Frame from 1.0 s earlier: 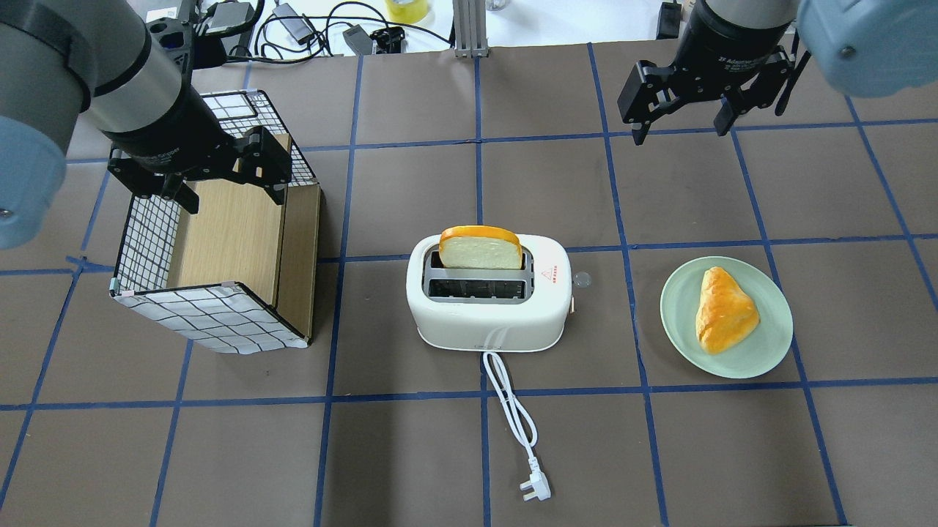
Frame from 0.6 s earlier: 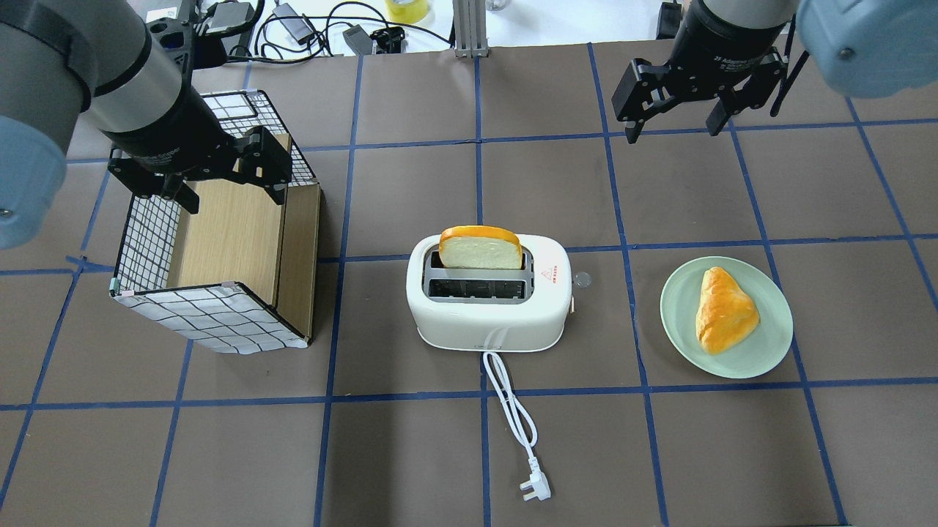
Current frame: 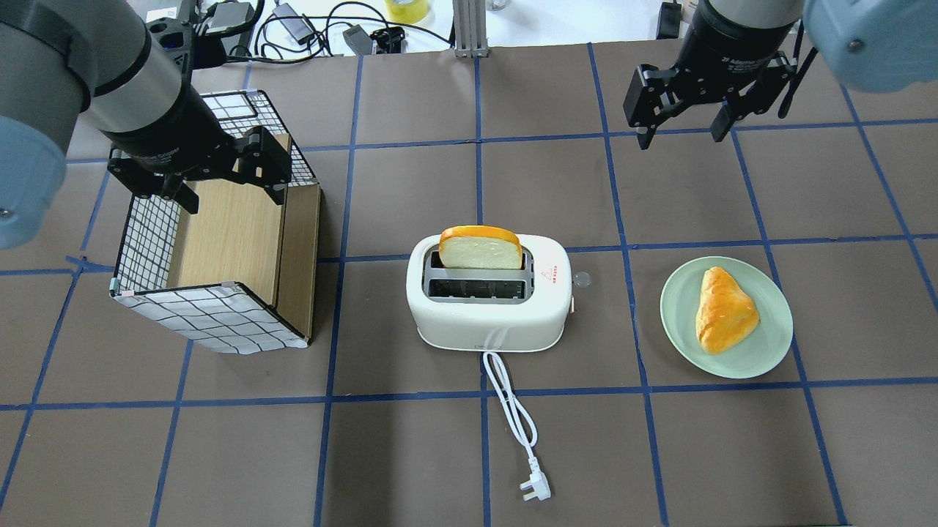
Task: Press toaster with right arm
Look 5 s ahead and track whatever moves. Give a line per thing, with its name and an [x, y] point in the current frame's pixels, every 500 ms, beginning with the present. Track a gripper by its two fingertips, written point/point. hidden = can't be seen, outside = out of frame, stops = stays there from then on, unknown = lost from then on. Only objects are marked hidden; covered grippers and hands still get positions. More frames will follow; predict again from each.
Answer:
robot's right gripper: [643, 142]/[715, 135] [675, 186]/[693, 185] [637, 213]/[637, 213] [609, 240]/[609, 240] [601, 260]/[601, 260] [595, 275]/[595, 275] [586, 271]/[586, 271] [585, 275]/[585, 275] [584, 277]/[585, 277] stops

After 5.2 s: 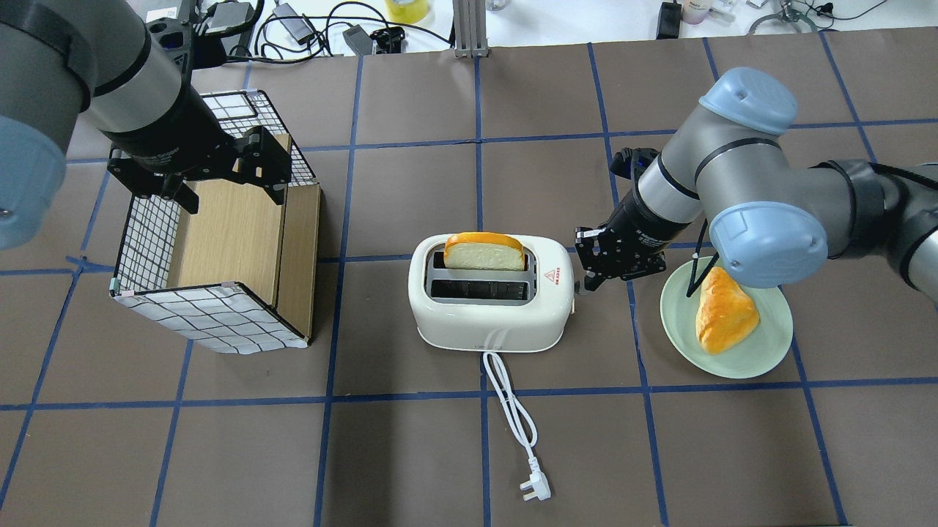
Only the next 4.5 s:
robot's right gripper: [590, 285]/[590, 285] [589, 287]/[589, 287] [588, 289]/[588, 289] [590, 288]/[590, 288] [612, 265]/[612, 265] [660, 209]/[660, 209] [703, 159]/[704, 159] [673, 129]/[740, 130] [647, 116]/[731, 115] [644, 114]/[727, 116]

